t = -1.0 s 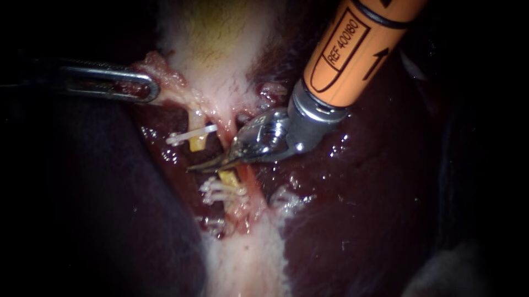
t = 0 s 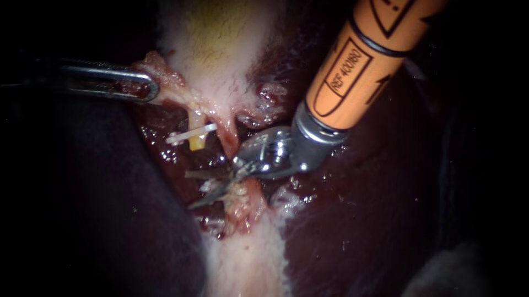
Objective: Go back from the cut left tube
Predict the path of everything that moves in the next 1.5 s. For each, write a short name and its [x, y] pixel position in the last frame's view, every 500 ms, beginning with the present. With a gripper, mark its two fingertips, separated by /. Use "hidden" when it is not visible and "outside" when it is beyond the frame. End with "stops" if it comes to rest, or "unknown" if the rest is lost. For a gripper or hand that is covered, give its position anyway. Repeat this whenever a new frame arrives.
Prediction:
left gripper: [159, 88]/[156, 84] [157, 87]/[155, 83] [157, 85]/[155, 81] [171, 83]/[169, 79]
right gripper: [184, 174]/[188, 207] [250, 167]/[255, 216] [319, 154]/[326, 205] [323, 152]/[330, 202]

